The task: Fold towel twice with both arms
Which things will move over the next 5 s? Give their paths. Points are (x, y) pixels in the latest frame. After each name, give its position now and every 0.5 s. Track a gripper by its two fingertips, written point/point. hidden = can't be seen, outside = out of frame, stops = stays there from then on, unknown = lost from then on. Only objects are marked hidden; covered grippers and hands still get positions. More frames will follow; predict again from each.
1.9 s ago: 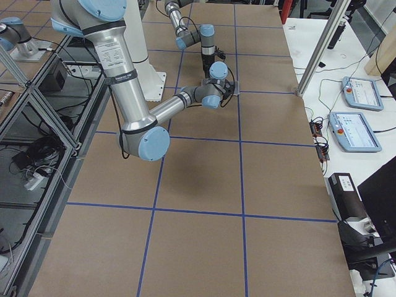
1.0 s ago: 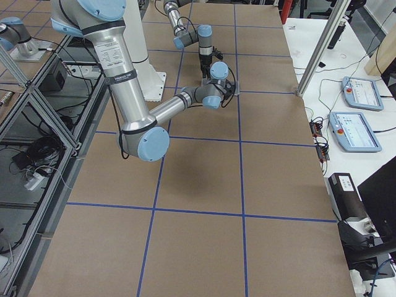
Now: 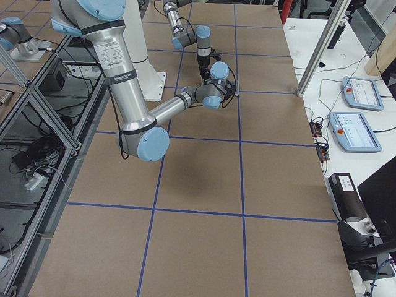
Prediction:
gray towel: (222, 85) (222, 85) (223, 83) (226, 83) (229, 82) (230, 83) stops
robot's left gripper: (203, 80)/(206, 83) (203, 80)/(203, 81) (210, 77)/(210, 78) (226, 76)/(226, 76) (233, 77)/(233, 77) (233, 78)/(233, 79) (235, 81)/(235, 81) (233, 79)/(238, 81) (234, 76)/(242, 79) (234, 77)/(243, 80) (235, 80)/(244, 83)

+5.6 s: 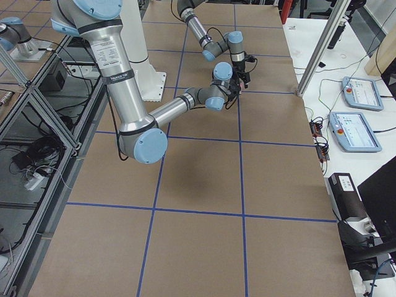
robot's left gripper: (237, 84)/(246, 86) (239, 83)/(247, 85) (241, 80)/(250, 83) (248, 74)/(257, 77) (256, 54)/(266, 56) (254, 34)/(260, 37) (252, 8)/(254, 15) outside/(250, 0) outside outside outside
robot's right gripper: (224, 85)/(214, 97) (224, 85)/(214, 97) (224, 85)/(214, 97) (225, 85)/(216, 97) (235, 91)/(226, 105) (241, 121)/(236, 136) (247, 153)/(247, 169) (249, 170)/(251, 191) (243, 183)/(245, 204) (228, 197)/(229, 220) (220, 187)/(219, 209)

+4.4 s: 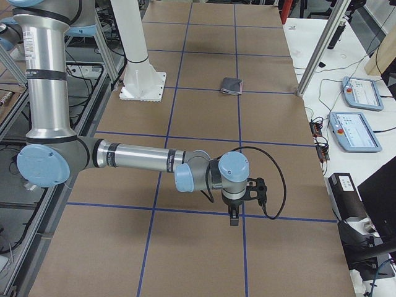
robot's right gripper: (233, 196)/(234, 219) (220, 190)/(219, 212) (225, 182)/(224, 204) (221, 183)/(221, 205) (217, 179)/(214, 201) (217, 175)/(214, 195) (213, 176)/(211, 197) (213, 173)/(210, 194) stops

